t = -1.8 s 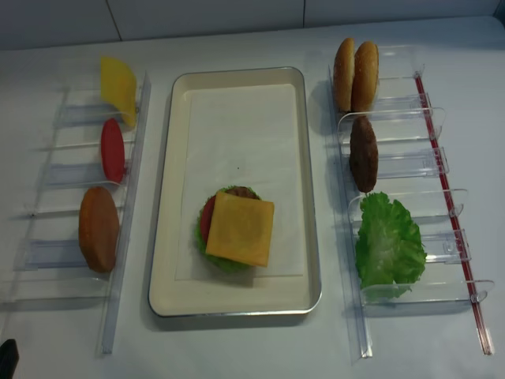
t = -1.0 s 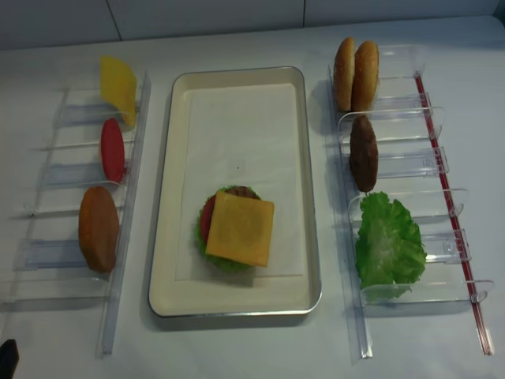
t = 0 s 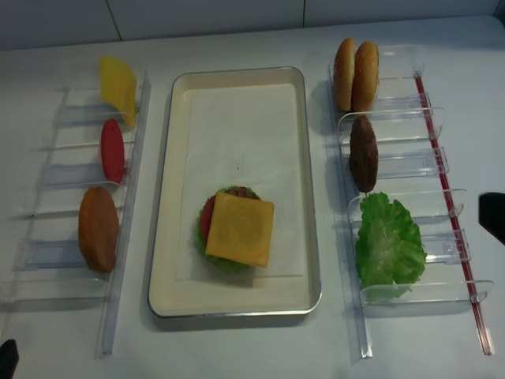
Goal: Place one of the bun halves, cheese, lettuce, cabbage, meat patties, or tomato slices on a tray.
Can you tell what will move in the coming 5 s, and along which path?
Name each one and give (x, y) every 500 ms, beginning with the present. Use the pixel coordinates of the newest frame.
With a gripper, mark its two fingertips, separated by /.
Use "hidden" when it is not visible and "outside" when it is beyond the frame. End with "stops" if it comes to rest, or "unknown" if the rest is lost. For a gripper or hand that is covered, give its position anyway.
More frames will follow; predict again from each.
sesame-topped bun half: (344, 74) (344, 74) (344, 74) (344, 74) (344, 74) (344, 74) (344, 74) (344, 74) (344, 74) (344, 74) (345, 61)
right gripper: (480, 212)/(481, 204) (406, 183)/(406, 175) (380, 109)/(380, 102) (359, 82)/(361, 77) (338, 55)/(341, 52) (350, 43)/(357, 43) (341, 43)/(364, 42) (339, 49)/(360, 48) (338, 54)/(357, 53) (336, 60)/(354, 59) (337, 45)/(354, 44)

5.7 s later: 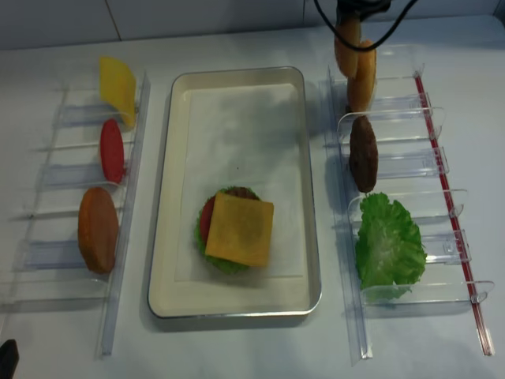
sesame-topped bun half: (347, 43) (357, 32) (327, 14) (308, 73) (289, 131) (270, 179) (255, 186) (240, 192) (229, 200) (230, 206) (229, 205)
right gripper: (339, 23)/(356, 21) (349, 11)/(367, 8) (325, 0)/(342, 0) (308, 51)/(325, 54) (290, 102)/(308, 107) (273, 143)/(292, 152) (260, 150)/(278, 159) (247, 156)/(264, 167) (235, 166)/(252, 179) (236, 173)/(252, 188) (235, 171)/(252, 186)

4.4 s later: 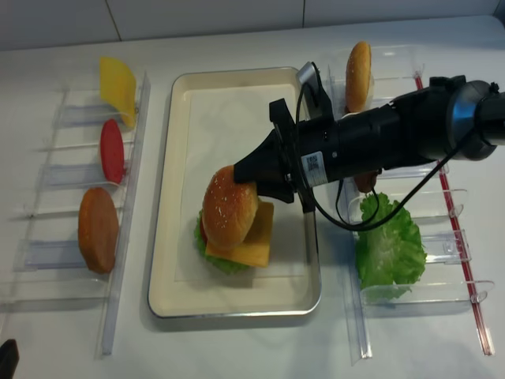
right gripper: (236, 174)/(252, 188) (235, 172)/(252, 187) (234, 171)/(252, 186) (234, 171)/(251, 186) (233, 170)/(251, 185) (231, 167)/(250, 183) (229, 165)/(250, 181) (231, 170)/(248, 181) (234, 175)/(248, 183) (240, 148)/(251, 155) (274, 90)/(282, 95)

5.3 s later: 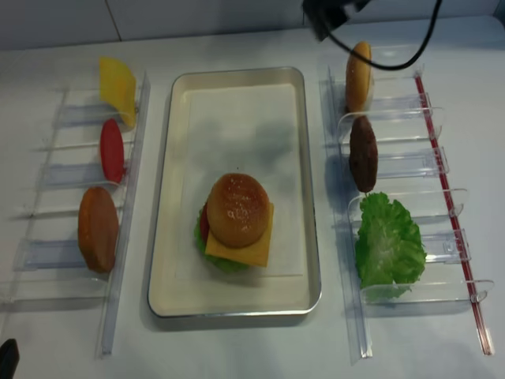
right gripper: (316, 33)/(324, 35) (421, 63)/(425, 63) (471, 161)/(471, 153) (483, 254)/(484, 246) outside outside outside outside outside outside outside

